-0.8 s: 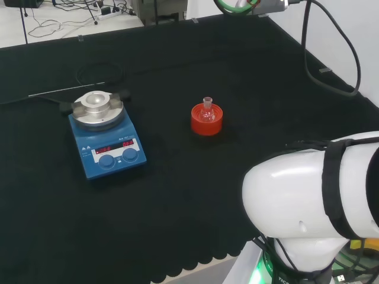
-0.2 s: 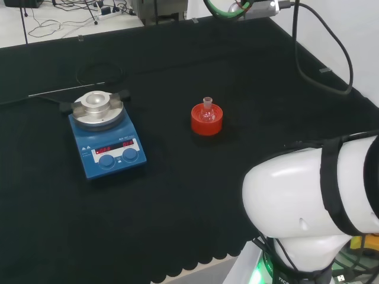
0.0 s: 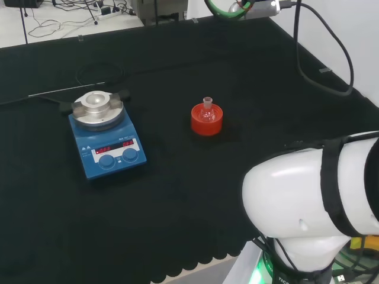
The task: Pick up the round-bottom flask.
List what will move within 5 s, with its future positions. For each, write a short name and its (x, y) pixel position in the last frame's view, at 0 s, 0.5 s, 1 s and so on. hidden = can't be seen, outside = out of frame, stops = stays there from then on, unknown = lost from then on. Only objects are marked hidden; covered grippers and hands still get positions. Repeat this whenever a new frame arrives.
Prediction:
robot's hand: outside outside (227, 14) (228, 54) (226, 77) (219, 83) (210, 104) (210, 100) (209, 102) (208, 103) (208, 105)

